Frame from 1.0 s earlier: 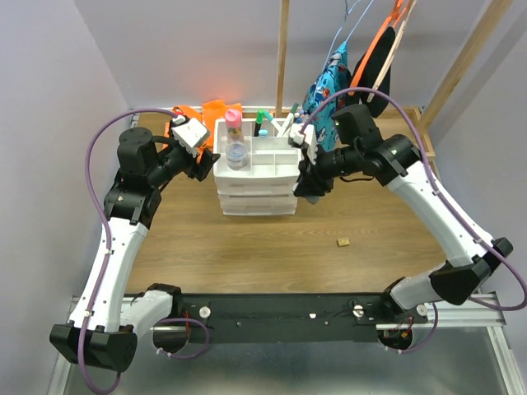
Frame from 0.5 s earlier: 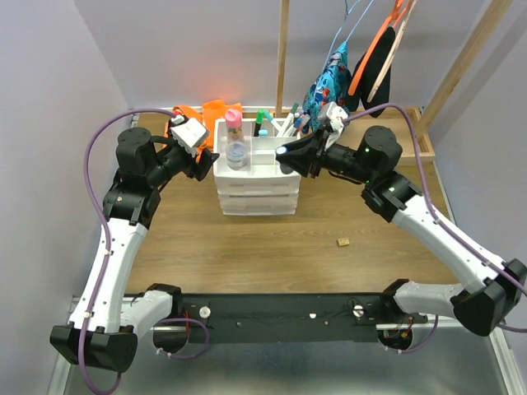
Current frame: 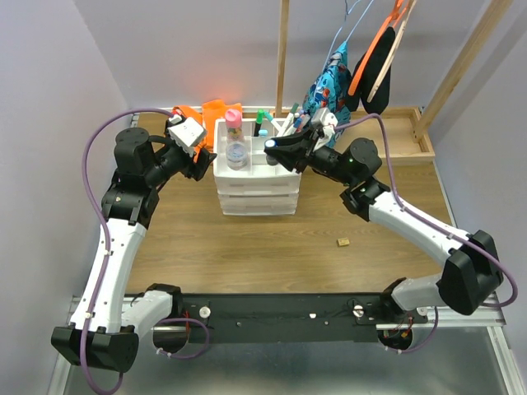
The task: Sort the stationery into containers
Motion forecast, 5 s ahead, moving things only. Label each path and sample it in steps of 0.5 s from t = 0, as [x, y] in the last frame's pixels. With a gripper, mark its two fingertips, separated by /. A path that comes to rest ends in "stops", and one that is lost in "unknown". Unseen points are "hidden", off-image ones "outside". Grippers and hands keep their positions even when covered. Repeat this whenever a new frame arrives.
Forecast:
blue-capped grey glue stick: [272, 153] [262, 162] [260, 165] stops
small tan eraser: [343, 242] [343, 242] [343, 242] [343, 242] hidden hidden [343, 242] hidden hidden [335, 187] [282, 164]
robot's left gripper: [198, 136]/[216, 153] [197, 139]/[215, 156] [194, 143]/[212, 160] [186, 144]/[205, 160] [188, 144]/[207, 160] [186, 143]/[205, 159] [185, 143]/[204, 159] [185, 141]/[205, 156] [186, 139]/[206, 154] stops
robot's right gripper: [266, 147]/[270, 140] [256, 157]/[260, 151] [253, 169]/[261, 155] [290, 177]/[302, 156] [340, 256]/[338, 239] [346, 251]/[343, 238] [345, 240]/[342, 228] [346, 248]/[343, 236] [341, 242]/[340, 238] [332, 184]/[333, 178] [285, 165]/[286, 159]

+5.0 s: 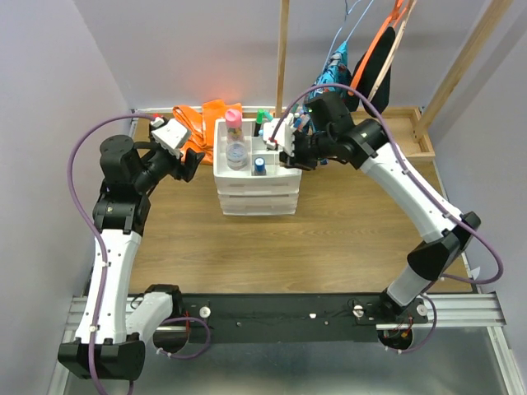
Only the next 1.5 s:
robot's left gripper: [184, 136]/[204, 152] [182, 138]/[202, 154] [177, 144]/[204, 164] [165, 163]/[195, 173]
robot's right gripper: [285, 165]/[286, 159] [284, 173]/[284, 160] [303, 180]/[319, 152] [373, 173]/[402, 176]

